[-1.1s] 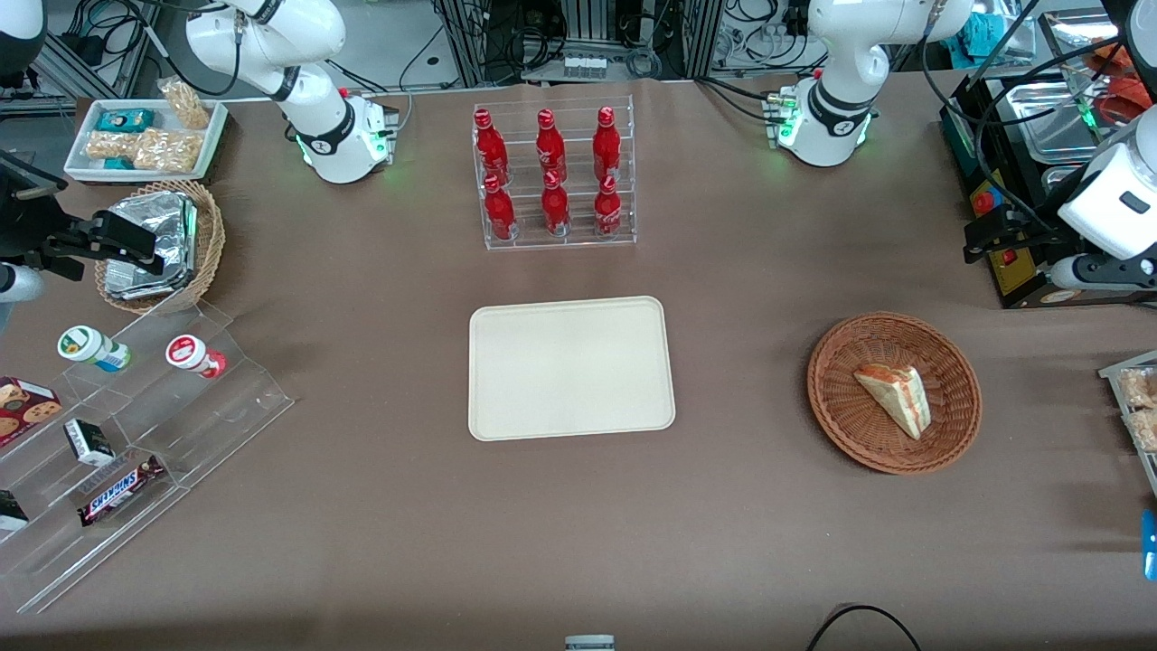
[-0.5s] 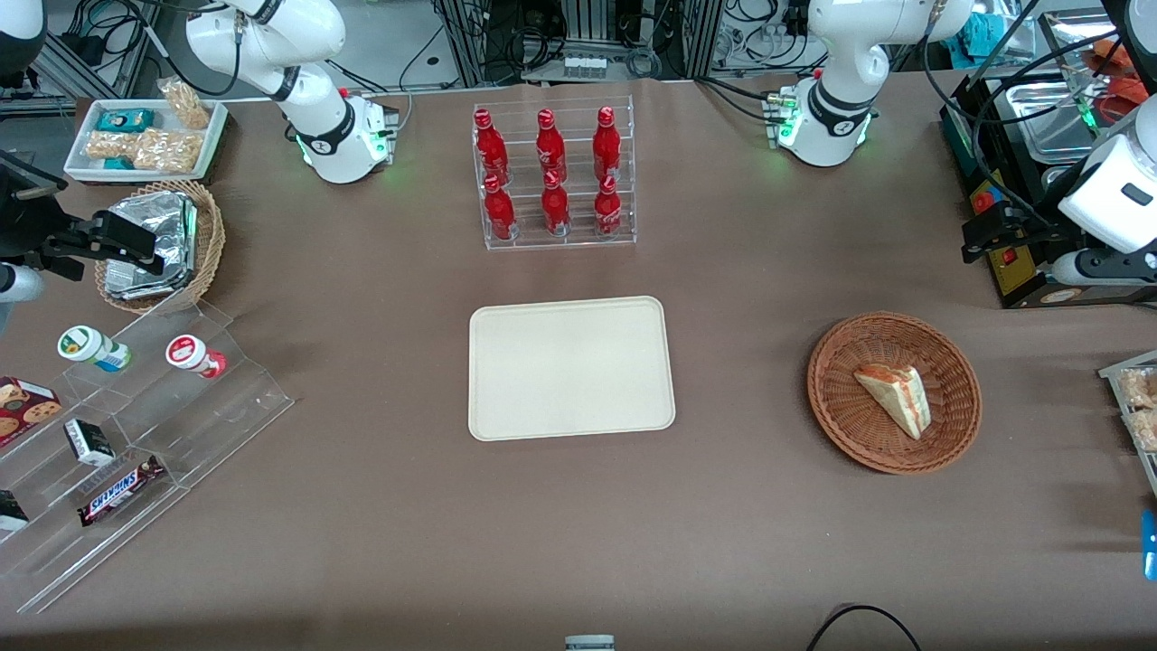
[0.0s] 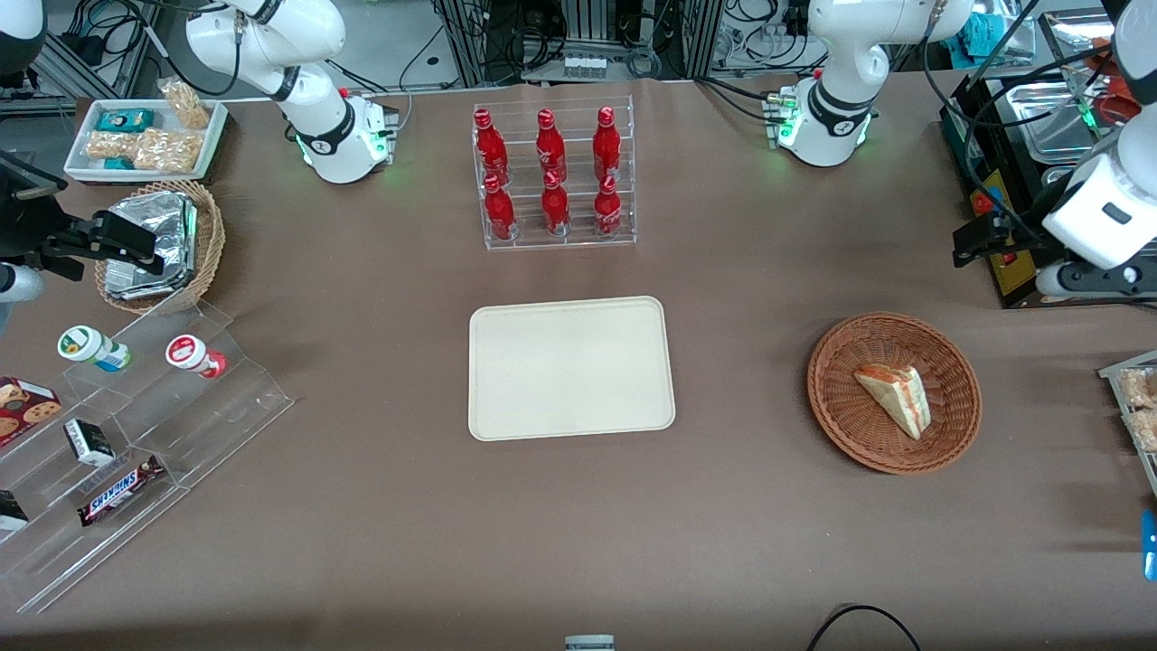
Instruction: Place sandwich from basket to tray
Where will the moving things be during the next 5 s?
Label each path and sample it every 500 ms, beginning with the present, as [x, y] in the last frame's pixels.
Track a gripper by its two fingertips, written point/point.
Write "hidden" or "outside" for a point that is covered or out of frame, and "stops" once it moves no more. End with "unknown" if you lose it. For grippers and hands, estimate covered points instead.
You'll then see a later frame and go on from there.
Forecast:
triangular sandwich: [897, 396] [897, 396] [897, 396] [897, 396] [889, 396] [798, 390] [706, 384] [620, 378] [571, 369] stops
gripper: [957, 261]/[1030, 261] [924, 330]/[987, 328] [913, 372]/[963, 357] [899, 400]/[926, 363] [888, 383]/[901, 367] [847, 370]/[854, 367] [717, 353]/[724, 351] [612, 349]/[620, 347] [565, 343]/[572, 341] [548, 346]/[573, 341] [598, 335]/[649, 319]

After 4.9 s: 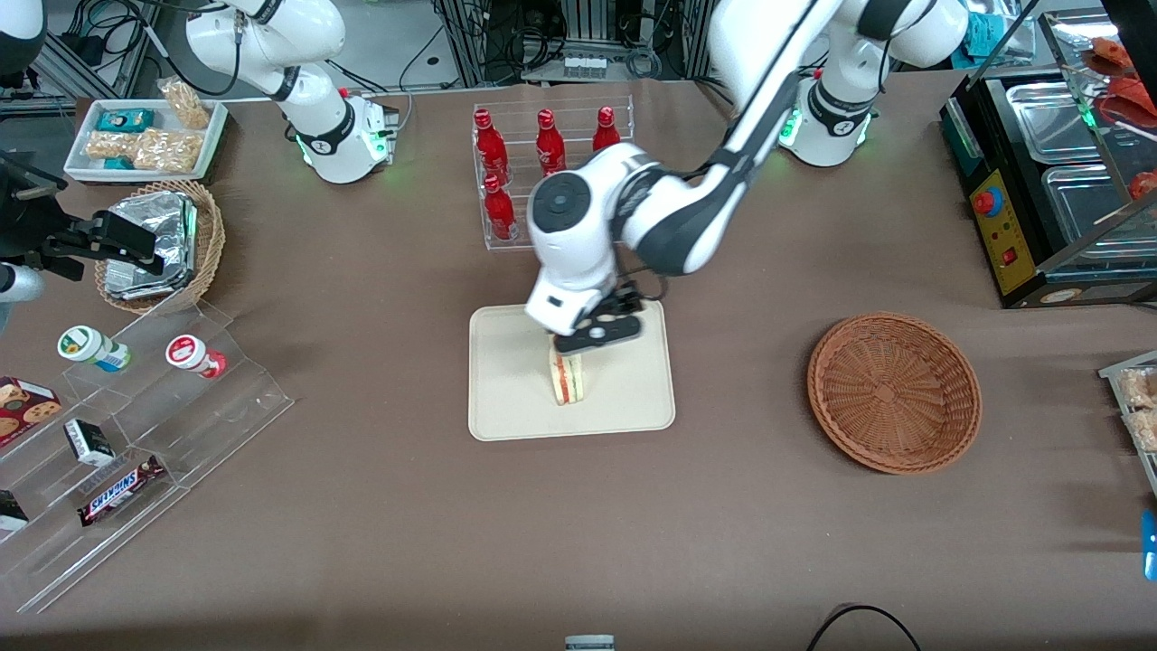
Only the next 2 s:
gripper: [574, 334]/[625, 321] [692, 345]/[747, 332] [792, 313]/[853, 309] [880, 274]/[947, 276] [944, 277]/[1018, 279]

